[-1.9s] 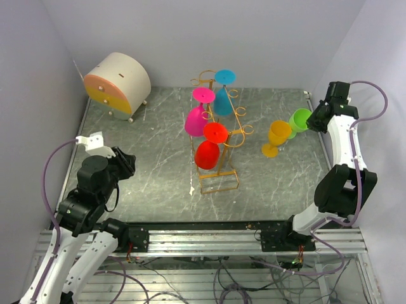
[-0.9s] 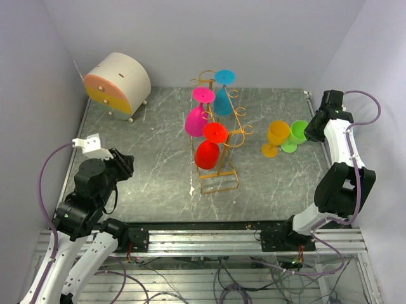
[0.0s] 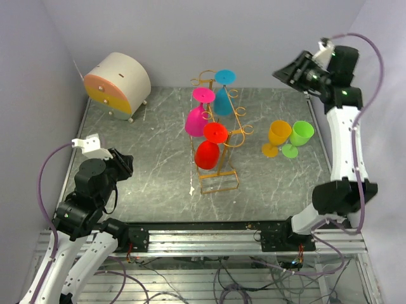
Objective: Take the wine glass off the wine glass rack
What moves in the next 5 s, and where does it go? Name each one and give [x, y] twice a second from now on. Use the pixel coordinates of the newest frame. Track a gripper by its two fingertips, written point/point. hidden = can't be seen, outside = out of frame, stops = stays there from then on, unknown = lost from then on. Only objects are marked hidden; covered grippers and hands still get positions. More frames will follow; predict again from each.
blue wine glass: [223, 96] [223, 96] [223, 96] [224, 90] [227, 84] [232, 82] [236, 83] [245, 80] [258, 77] [264, 78] [240, 76]
robot's left gripper: [126, 157]/[131, 156] [124, 158]/[129, 156] [124, 158]/[129, 156] [123, 158]/[129, 156] [124, 158]/[129, 156] [124, 158]/[129, 157] [124, 159]/[129, 157] [124, 159]/[129, 157] [127, 159]/[133, 157] [149, 133]/[155, 131] [168, 140]/[169, 133]
robot's right gripper: [274, 74]/[281, 79] [243, 73]/[247, 77] [232, 74]/[235, 77] [230, 76]/[231, 76] [232, 74]/[232, 75] [237, 72]/[237, 72] [241, 73]/[242, 74] [248, 74]/[249, 74] [262, 61]/[262, 61] [264, 106]/[265, 105] [235, 101]/[236, 100]

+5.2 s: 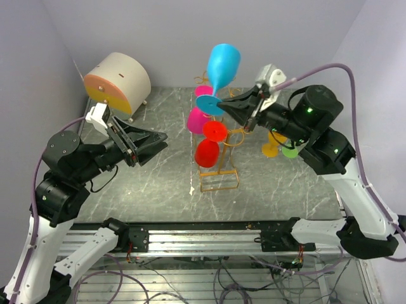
blue wine glass: [221, 73] [191, 102] [193, 114] [192, 125] [188, 135] [188, 146] [188, 152] [182, 151] [183, 148] [189, 137] [261, 72]
robot's left gripper: [166, 143]/[166, 135] [168, 144]/[168, 135] [166, 148]/[166, 139] [168, 151]/[169, 142] [169, 146]/[169, 146] [168, 145]/[168, 145] [157, 146]/[157, 146] [148, 143]/[148, 143] [149, 140]/[149, 140] [151, 136]/[151, 136] [145, 132]/[150, 131]
robot's right gripper: [218, 102]/[219, 101] [185, 141]/[186, 140] [180, 155]/[180, 154] [178, 163]/[179, 162] [176, 168]/[180, 161] [236, 137]/[243, 131] [245, 85]/[246, 85] [215, 141]/[221, 131] [204, 146]/[210, 136] [204, 126]/[205, 126] [290, 74]/[291, 74]

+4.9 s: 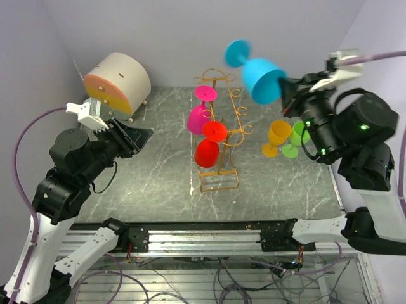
blue wine glass: [258, 75] [281, 53] [279, 92] [272, 110] [267, 113] stops
robot's left gripper: [146, 131]/[151, 130] [133, 147]/[139, 146] [127, 158]/[133, 157] [128, 158]/[133, 157] [128, 158]/[133, 157] [128, 158]/[133, 157] [127, 158]/[132, 157] stops
robot's right gripper: [277, 77]/[278, 77] [298, 54]/[299, 54] [294, 92]/[294, 92] [285, 110]/[285, 110] [279, 111]/[280, 112] [277, 102]/[282, 104] [258, 66]/[265, 68] [216, 79]/[222, 81] [212, 84]/[219, 86] [209, 92]/[216, 94] [208, 92]/[211, 93]

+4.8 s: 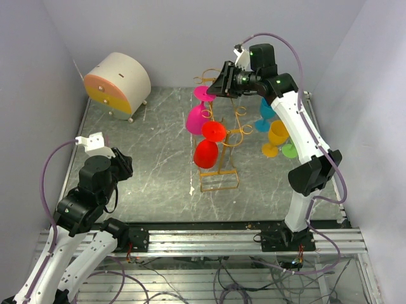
pink wine glass: [199, 113] [205, 104] [205, 104] [201, 100] [196, 101] [196, 103] [195, 104] [189, 107] [172, 112] [173, 100] [182, 123]
robot's left gripper: [125, 159]/[130, 157] [124, 159]/[130, 157] [124, 159]/[130, 157] [124, 159]/[130, 157] [124, 159]/[130, 157] [124, 159]/[130, 157] [124, 159]/[129, 157] [124, 159]/[129, 157] [124, 159]/[129, 157] [124, 159]/[129, 157] [134, 147]/[142, 143]
robot's right gripper: [208, 92]/[213, 94] [207, 90]/[208, 90] [205, 90]/[206, 90] [204, 86]/[204, 86] [201, 86]/[201, 86] [202, 88]/[202, 88] [197, 89]/[197, 89] [191, 92]/[191, 93] [177, 99]/[177, 99] [179, 97]/[179, 96] [183, 149]/[184, 148]

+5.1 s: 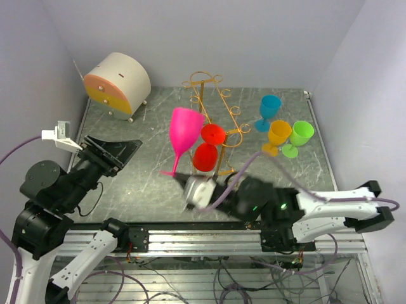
pink wine glass: [184, 134] [199, 133] [185, 135] [179, 144] [176, 154] [178, 158] [184, 156] [186, 154] [192, 144] [195, 140] [198, 134]
robot's left gripper: [135, 145]/[140, 140] [146, 174]/[146, 166] [153, 175]/[153, 165] [158, 169]/[158, 167] [154, 165]/[154, 165] [152, 160]/[152, 160] [155, 154]/[155, 154] [153, 151]/[153, 151] [160, 141]/[160, 141] [163, 138]/[163, 138] [165, 132]/[165, 132]
robot's right gripper: [174, 172]/[175, 171] [183, 171]/[184, 171] [172, 176]/[172, 176] [164, 181]/[164, 181] [190, 170]/[198, 160] [249, 120]/[250, 120] [258, 72]/[273, 69] [248, 55]/[249, 55] [212, 122]/[216, 116] [217, 129]/[221, 122] [215, 128]/[218, 123]

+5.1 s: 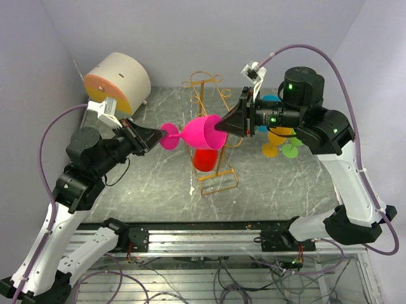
pink wine glass: [198, 133] [209, 92] [249, 96] [289, 101] [293, 111] [289, 112] [292, 111] [292, 111] hidden [292, 111] [292, 111]
robot's left gripper: [166, 131]/[166, 131] [157, 127]/[161, 126] [139, 148]/[144, 147] [136, 155]/[141, 155] [135, 155]/[140, 155] [135, 155]/[139, 155] stops
robot's right gripper: [215, 126]/[216, 124] [231, 86]/[232, 86] [300, 40]/[301, 40] [316, 98]/[317, 98] [304, 114]/[304, 114] [298, 112]/[302, 114] [299, 91]/[307, 95] [228, 99]/[233, 99] [216, 125]/[222, 124] [213, 132]/[216, 131] [213, 128]/[214, 128]

